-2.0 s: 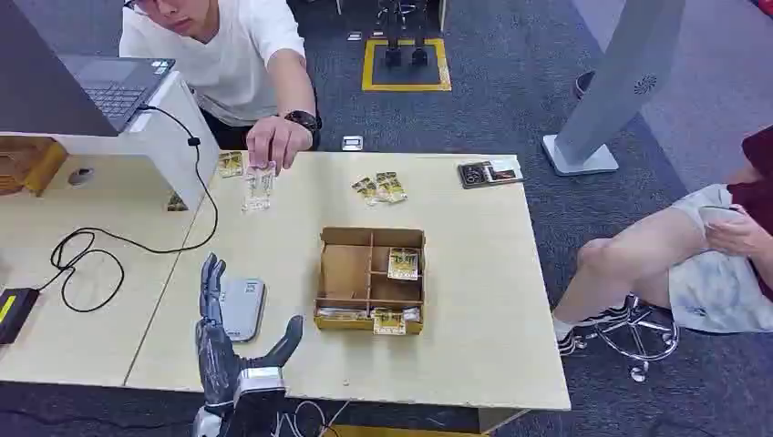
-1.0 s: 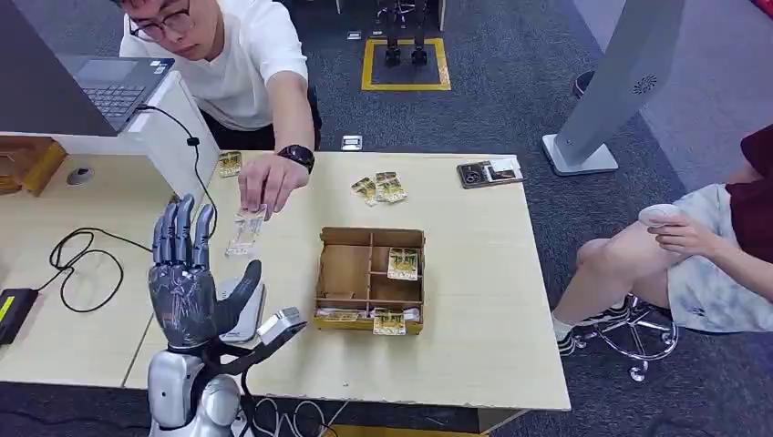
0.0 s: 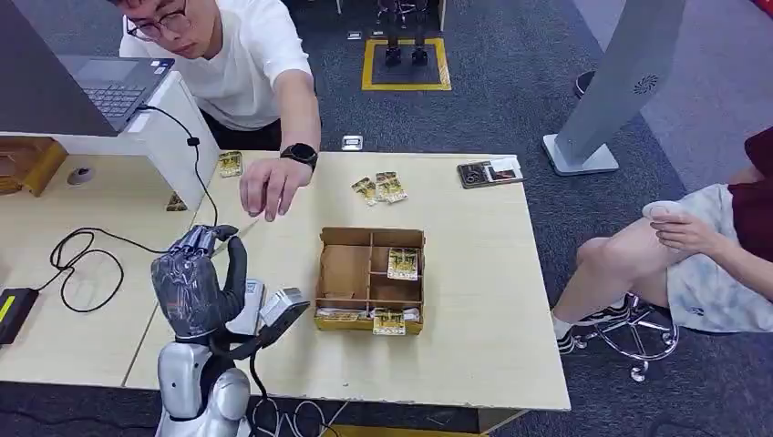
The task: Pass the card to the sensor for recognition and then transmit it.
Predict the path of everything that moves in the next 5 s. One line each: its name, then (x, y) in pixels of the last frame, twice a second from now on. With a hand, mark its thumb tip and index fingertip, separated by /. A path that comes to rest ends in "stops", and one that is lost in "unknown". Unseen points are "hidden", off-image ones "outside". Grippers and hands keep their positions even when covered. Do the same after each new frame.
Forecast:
yellow and white printed card: (236, 235) (236, 244) (242, 248) (268, 264) (274, 274) (254, 277) (228, 280) (202, 282) (172, 298) (165, 304) (165, 303)
gray card reader: (239, 309) (239, 309) (239, 309) (239, 309) (238, 309) (229, 312) (217, 317) (204, 322) (188, 326) stops
round handheld device: (664, 211) (669, 220) (677, 227) (663, 238) (642, 249) (646, 276) (667, 314) (688, 352) (693, 347) (705, 340) (714, 336)
robot hand: (234, 239)/(232, 229) (234, 246)/(233, 237) (232, 248)/(228, 242) (253, 262)/(247, 256) (260, 271)/(255, 264) (243, 274)/(238, 268) (218, 278)/(211, 272) (192, 281)/(185, 276) (159, 300)/(151, 297) (151, 308)/(142, 304) (150, 306)/(140, 303)
human hand on the left: (245, 205)/(254, 215) (259, 125)/(263, 135) (256, 134)/(261, 143) (254, 142)/(259, 150) stops
human hand on the right: (662, 214)/(651, 223) (674, 217)/(653, 226) (679, 219)/(658, 232) (666, 230)/(645, 243) (643, 242)/(625, 256) (645, 269)/(632, 286) (666, 308)/(656, 326) (687, 346)/(680, 366) (691, 341)/(680, 361) (705, 332)/(688, 350) (714, 327)/(695, 345)

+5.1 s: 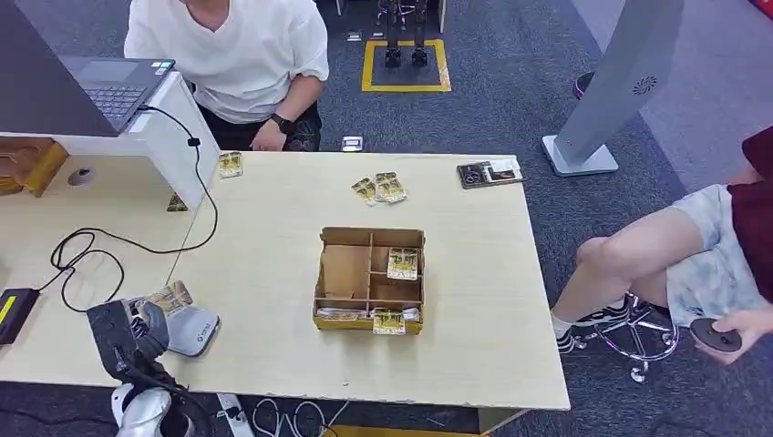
yellow and white printed card: (165, 302) (155, 289) (155, 261) (204, 226) (235, 202) (244, 191) (248, 193) (236, 177) (228, 166) stops
round handheld device: (715, 336) (751, 310) (719, 234) (670, 199) (636, 183) (630, 183) (640, 187) (684, 208) (727, 221) (748, 221) (739, 221)
robot hand: (150, 305)/(140, 302) (138, 293)/(129, 290) (134, 266)/(126, 261) (191, 228)/(186, 220) (226, 203)/(222, 194) (239, 191)/(234, 182) (244, 194)/(239, 185) (252, 211)/(207, 176) (256, 236)/(183, 186) (264, 277)/(193, 226) (286, 318)/(242, 267)
human hand on the left: (254, 145)/(258, 152) (254, 142)/(260, 151) (244, 118)/(248, 126) (243, 114)/(242, 126) (241, 150)/(250, 168) (242, 159)/(251, 181) (255, 170)/(254, 190) (238, 165)/(235, 179) (228, 160)/(226, 173) (228, 154)/(229, 170) (227, 150)/(228, 165)
human hand on the right: (715, 326)/(697, 344) (754, 298)/(728, 313) (729, 223)/(703, 240) (680, 192)/(653, 205) (647, 177)/(619, 189) (641, 177)/(614, 190) (652, 180)/(624, 194) (682, 201)/(664, 210) (725, 219)/(705, 225) (761, 226)/(728, 232) (750, 224)/(719, 230)

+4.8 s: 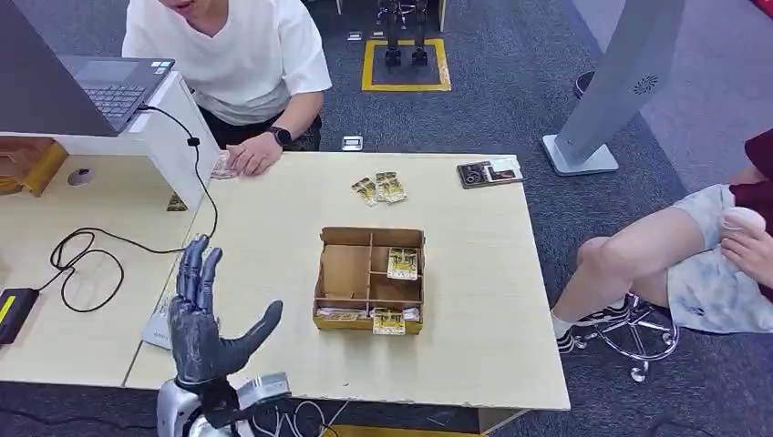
round handheld device: (744, 221) (731, 220) (723, 222) (717, 224) (710, 226) (707, 225) (709, 219) (699, 206) (681, 200) (680, 204) (693, 201)
robot hand: (278, 304)/(219, 251) (298, 338)/(277, 290) (301, 351)/(297, 304) (299, 358)/(308, 312) (298, 365)/(317, 317) (296, 369)/(315, 317) (298, 371)/(317, 314) (306, 361)/(323, 305) (321, 341)/(335, 282) (324, 333)/(339, 273) (328, 345)/(343, 285)
human hand on the right: (758, 227)/(725, 233) (737, 220)/(712, 225) (727, 220)/(703, 223) (719, 223)/(695, 223) (711, 225)/(687, 224) (708, 226)/(684, 227) (711, 220)/(687, 219) (704, 205)/(679, 204) (681, 202)/(655, 202) (681, 206)/(656, 207) (694, 203)/(671, 203)

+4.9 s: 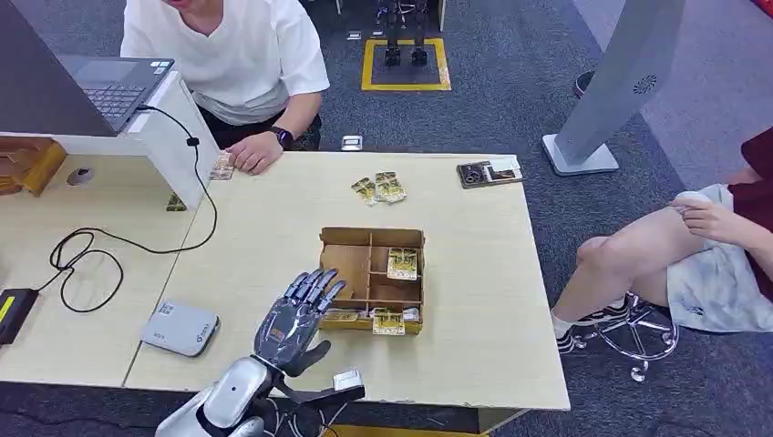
yellow printed card: (341, 314) (341, 314) (335, 317) (331, 330) (329, 339) (330, 339) (324, 305) (310, 245) (293, 191) (269, 183) (244, 175)
divided cardboard box: (370, 280) (370, 280) (370, 280) (368, 289) (366, 297) stops
round handheld device: (693, 202) (691, 200) (694, 210) (699, 207) (704, 205) (702, 202) (682, 184) (653, 173) (633, 166) (652, 167) (671, 169)
robot hand: (327, 344)/(343, 284) (330, 348)/(344, 289) (326, 326)/(332, 316) (325, 337)/(329, 327) (325, 346)/(327, 335) (325, 345)/(330, 334) (307, 312)/(308, 303) (291, 252)/(289, 243) (282, 201)/(274, 187) (293, 205)/(267, 177) (304, 208)/(260, 167)
human hand on the left: (226, 150)/(230, 164) (226, 150)/(230, 164) (226, 150)/(230, 164) (232, 146)/(234, 159) (240, 139)/(241, 152) (277, 139)/(280, 156) (289, 142)/(293, 160) (292, 154)/(299, 173) (288, 165)/(298, 184) (263, 164)/(267, 183) (238, 163)/(235, 182)
human hand on the right: (693, 203)/(670, 203) (694, 203)/(673, 204) (693, 210)/(672, 212) (700, 209)/(678, 209) (706, 210)/(684, 208) (707, 208)/(684, 206) (696, 182)/(663, 187) (667, 166)/(635, 176) (645, 157)/(616, 170) (664, 159)/(632, 172) (682, 160)/(648, 173)

